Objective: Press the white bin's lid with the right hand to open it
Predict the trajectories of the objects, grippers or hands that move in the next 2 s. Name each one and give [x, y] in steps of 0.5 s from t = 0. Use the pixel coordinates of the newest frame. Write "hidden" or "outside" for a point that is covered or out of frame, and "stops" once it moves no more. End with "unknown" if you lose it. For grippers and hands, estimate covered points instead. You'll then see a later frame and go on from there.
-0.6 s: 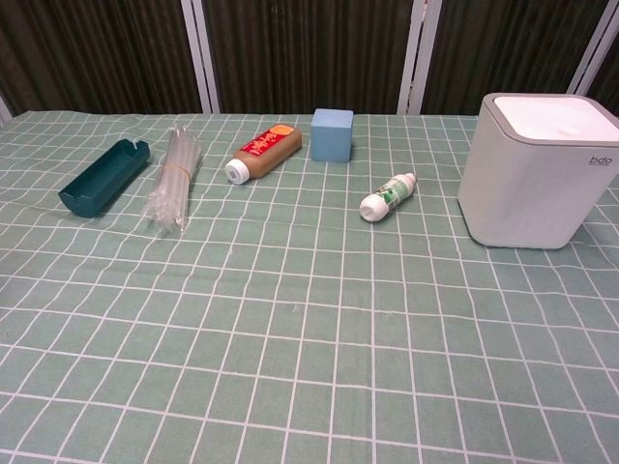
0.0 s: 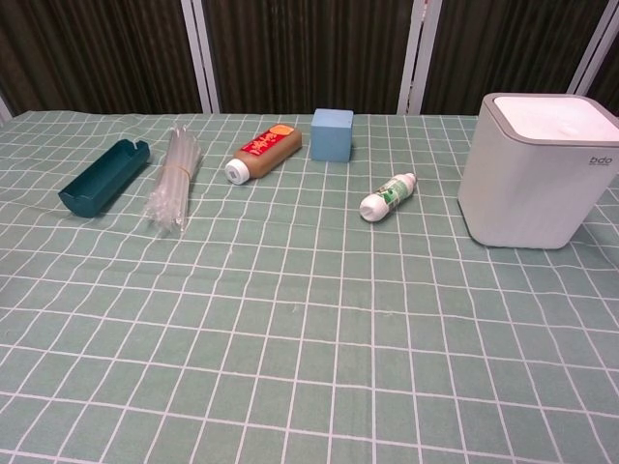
white bin lid: [557, 117] [556, 117] [554, 108] [551, 72] [551, 72]

